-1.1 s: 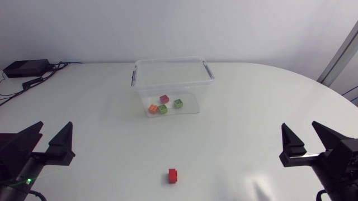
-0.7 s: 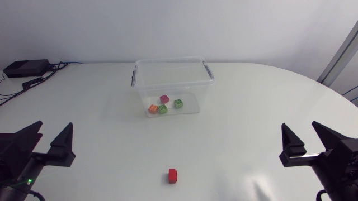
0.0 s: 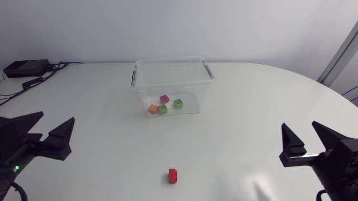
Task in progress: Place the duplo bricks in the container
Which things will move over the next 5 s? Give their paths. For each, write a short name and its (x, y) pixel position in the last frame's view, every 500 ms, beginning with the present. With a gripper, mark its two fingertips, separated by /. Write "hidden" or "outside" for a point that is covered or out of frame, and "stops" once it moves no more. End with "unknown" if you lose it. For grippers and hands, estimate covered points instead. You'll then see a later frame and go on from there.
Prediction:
red duplo brick: (173, 176) (173, 176) (173, 176) (173, 176) (173, 176) (173, 176) (173, 176) (159, 148) (143, 112) (139, 81) (151, 102)
robot's left gripper: (47, 115)/(79, 123) (105, 136)/(122, 159) (138, 154)/(146, 181) (158, 160)/(163, 191) (162, 167)/(164, 197) (168, 166)/(168, 196) (171, 172)/(170, 197) (174, 171)/(174, 181) (147, 123)/(150, 132) (145, 66)/(151, 72) (121, 54)/(141, 69)

